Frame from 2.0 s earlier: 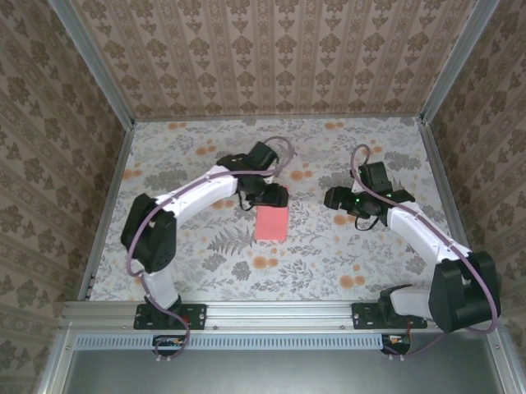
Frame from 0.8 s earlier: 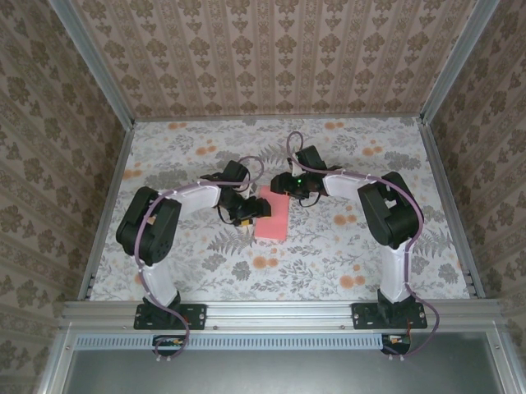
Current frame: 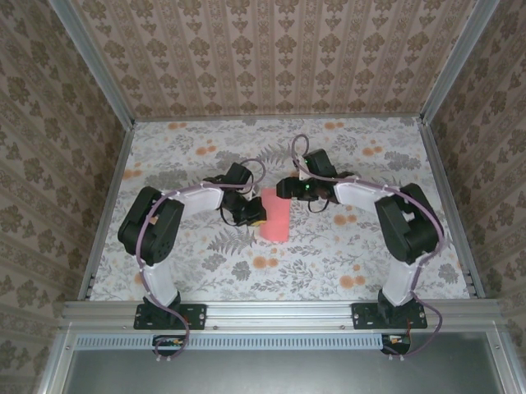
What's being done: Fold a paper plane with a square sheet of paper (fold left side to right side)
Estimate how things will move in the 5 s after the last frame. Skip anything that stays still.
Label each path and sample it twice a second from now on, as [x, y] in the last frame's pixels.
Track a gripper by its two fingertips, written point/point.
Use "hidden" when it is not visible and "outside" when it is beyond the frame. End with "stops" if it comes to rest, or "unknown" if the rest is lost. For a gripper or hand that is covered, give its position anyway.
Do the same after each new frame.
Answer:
robot's left gripper: [263, 222]/[265, 221] [266, 223]/[267, 223] [267, 223]/[267, 223] [267, 223]/[267, 223] [267, 223]/[268, 223] [256, 220]/[264, 216] [271, 194]/[274, 193] [281, 203]/[283, 203] [279, 208]/[281, 208] stops
robot's right gripper: [278, 192]/[293, 193] [281, 236]/[298, 227] [266, 247]/[280, 232] [262, 246]/[273, 232] [265, 234]/[266, 234] [269, 232]/[269, 232] [270, 236]/[270, 236] [271, 235]/[271, 235] [278, 229]/[278, 229] [287, 222]/[287, 222] [290, 220]/[290, 220]

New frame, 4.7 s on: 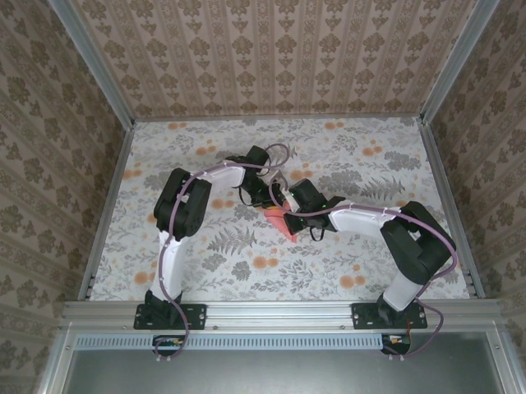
robot's left gripper: [280, 209]/[282, 208] [280, 209]/[282, 208] [280, 209]/[282, 208] [280, 209]/[282, 208] [280, 209]/[282, 208] [279, 207]/[284, 206] [267, 199]/[271, 199] [277, 209]/[281, 209] [276, 218]/[278, 217] [273, 221]/[276, 221] [273, 221]/[275, 221]
robot's right gripper: [289, 220]/[289, 220] [290, 220]/[290, 220] [291, 221]/[291, 221] [292, 220]/[293, 220] [292, 220]/[292, 220] [292, 220]/[292, 220] [292, 220]/[292, 220] [291, 221]/[292, 221] [291, 221]/[291, 220] [291, 221]/[291, 221] [293, 215]/[300, 212]

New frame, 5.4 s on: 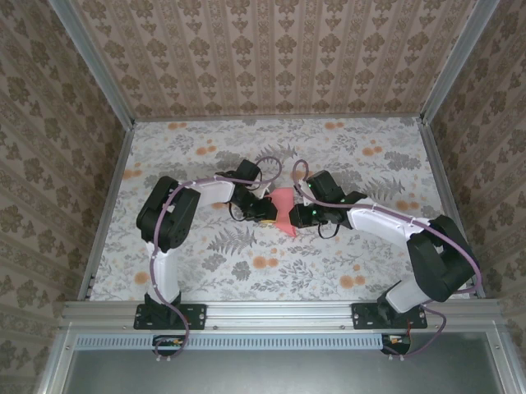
robot's left gripper: [273, 221]/[276, 221] [273, 221]/[276, 221] [273, 221]/[276, 220] [273, 220]/[276, 220] [271, 213]/[277, 213] [282, 224]/[285, 224] [282, 228]/[284, 228] [281, 227]/[283, 227] [279, 225]/[280, 225] [269, 218]/[271, 218] [259, 212]/[260, 212]
robot's right gripper: [290, 219]/[293, 219] [283, 231]/[284, 231] [288, 235]/[289, 235] [290, 236]/[291, 236] stops

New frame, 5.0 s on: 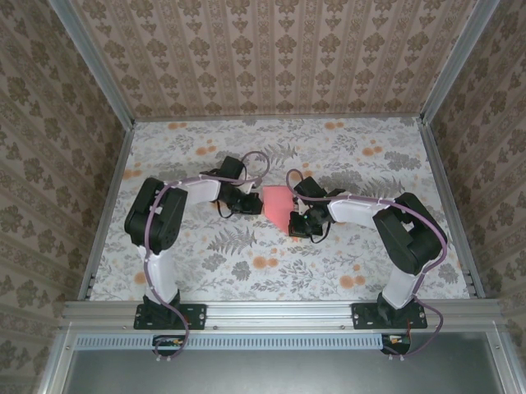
robot's left gripper: [259, 212]/[260, 212] [262, 204]/[264, 204] [278, 221]/[280, 221] [276, 222]/[279, 222] [276, 221]/[278, 222] [276, 221]/[278, 222] [275, 221]/[277, 221] [273, 217]/[278, 217] [251, 198]/[261, 195] [258, 214]/[268, 209] [264, 209]/[270, 206]
robot's right gripper: [292, 236]/[292, 236] [292, 236]/[292, 236] [292, 236]/[292, 236] [291, 235]/[291, 235] [287, 234]/[288, 234] [290, 237]/[291, 237] [298, 244]/[298, 244] [304, 241]/[305, 241] [291, 221]/[303, 220] [289, 217]/[301, 215] [285, 228]/[298, 224]

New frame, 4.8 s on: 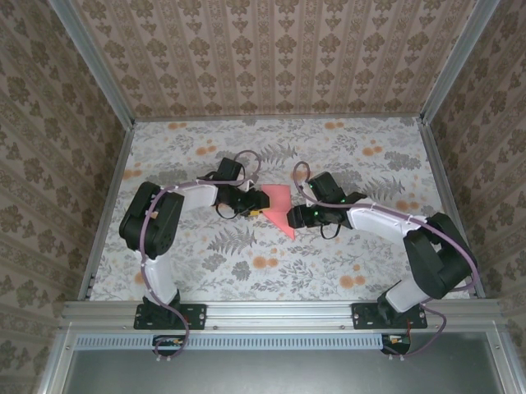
robot's left gripper: [263, 211]/[270, 208] [266, 204]/[270, 202] [269, 199]/[273, 197] [269, 200]/[274, 197] [256, 192]/[265, 187] [263, 208]/[270, 205] [270, 210]/[277, 207] stops
robot's right gripper: [289, 220]/[302, 218] [273, 229]/[287, 223] [277, 226]/[289, 220] [281, 222]/[287, 218] [283, 222]/[283, 222] [283, 226]/[283, 226] [282, 226]/[282, 226] [282, 224]/[282, 224] [281, 224]/[282, 224] [281, 219]/[286, 220] [283, 212]/[289, 214]

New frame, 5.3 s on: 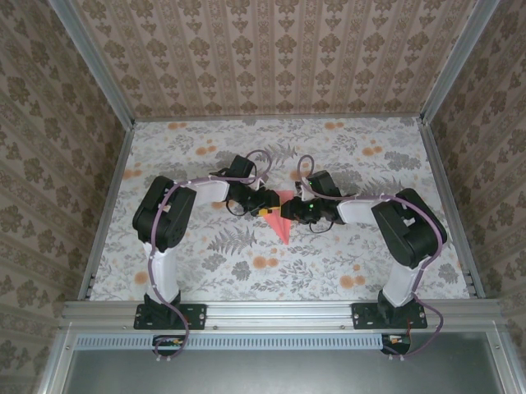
robot's left gripper: [270, 212]/[279, 208] [270, 212]/[279, 208] [270, 212]/[279, 208] [270, 212]/[279, 208] [270, 212]/[279, 208] [270, 212]/[279, 207] [277, 199]/[283, 196] [281, 207]/[286, 204] stops
robot's right gripper: [280, 214]/[285, 216] [282, 216]/[283, 217] [286, 218]/[287, 218] [287, 218]/[288, 218] [288, 218]/[288, 218] [288, 218]/[288, 219] [288, 219]/[288, 219] [288, 219]/[288, 219] [287, 219]/[289, 219] [288, 212]/[292, 213] [279, 226]/[283, 227]

